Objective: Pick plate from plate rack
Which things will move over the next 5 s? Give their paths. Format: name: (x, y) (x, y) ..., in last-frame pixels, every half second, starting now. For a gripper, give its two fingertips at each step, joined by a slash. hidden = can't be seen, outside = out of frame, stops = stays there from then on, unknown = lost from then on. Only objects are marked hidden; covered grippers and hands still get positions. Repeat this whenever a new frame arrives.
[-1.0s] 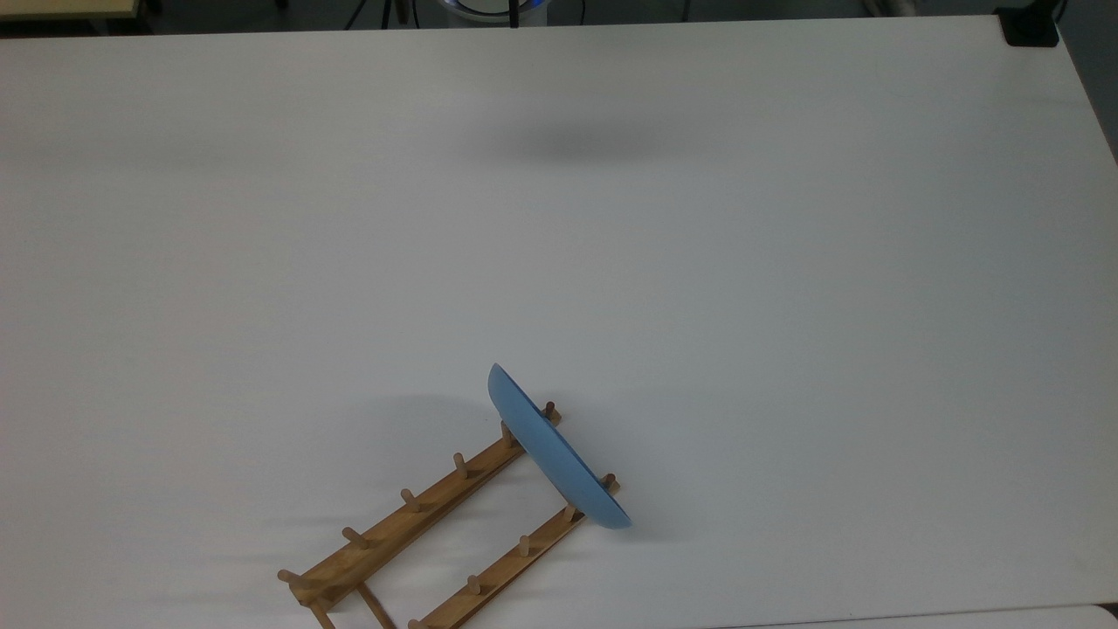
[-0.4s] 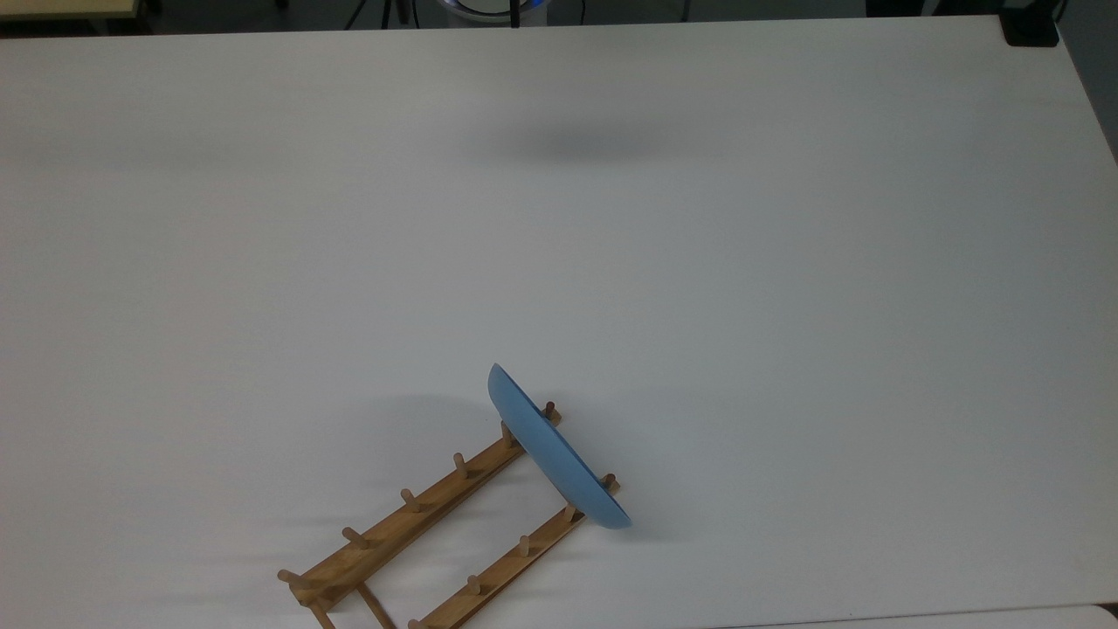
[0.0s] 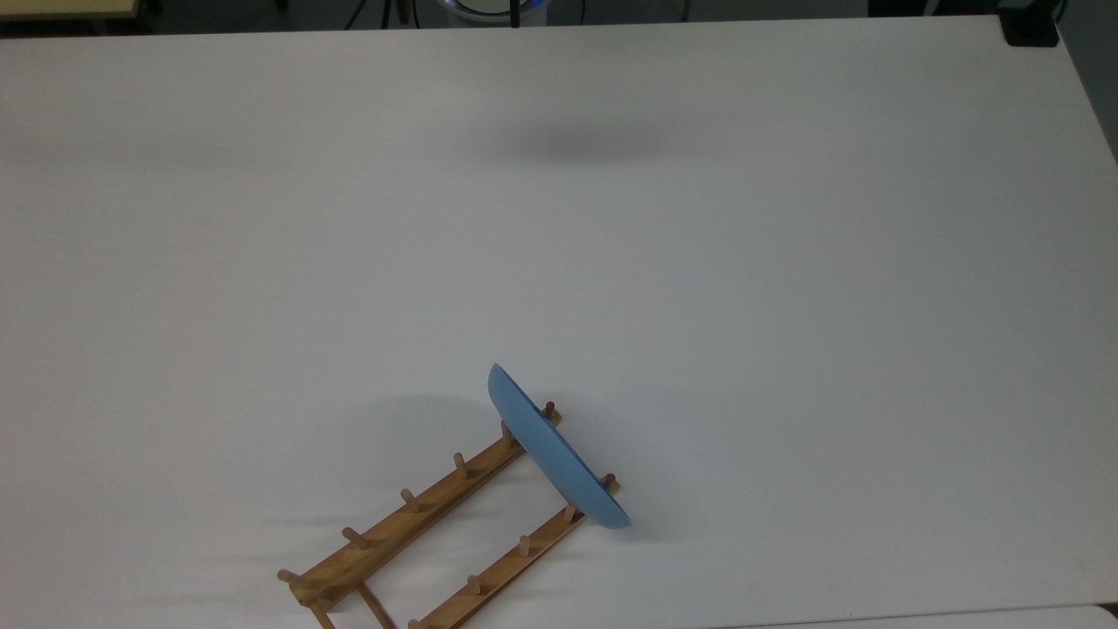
blue plate: (557, 447) (557, 447) (557, 447) (557, 447) (557, 447) (557, 447) (559, 449) (566, 456) (548, 406) (546, 227) (516, 141)
gripper: (413, 23)/(513, 27) (413, 26)/(514, 26) (409, 58)/(507, 41) (378, 154)/(486, 142) (446, 303)/(551, 296) (474, 382)/(568, 378) (490, 408)/(532, 406) (502, 413)/(510, 413) (472, 360)/(482, 360) (480, 179)/(489, 179) (444, 121)/(451, 117)

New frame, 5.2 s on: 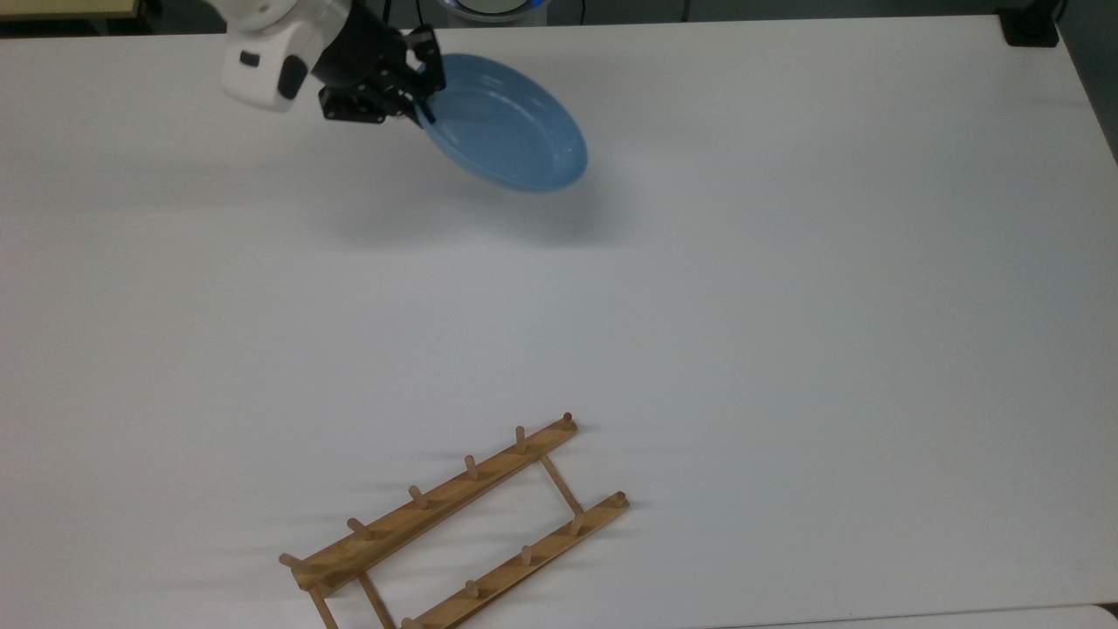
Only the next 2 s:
blue plate: (503, 122) (484, 195) (485, 207) stops
gripper: (429, 130)/(436, 127) (422, 199)/(428, 196) (420, 218)/(428, 215) (374, 237)/(432, 211) (359, 155)/(442, 134)

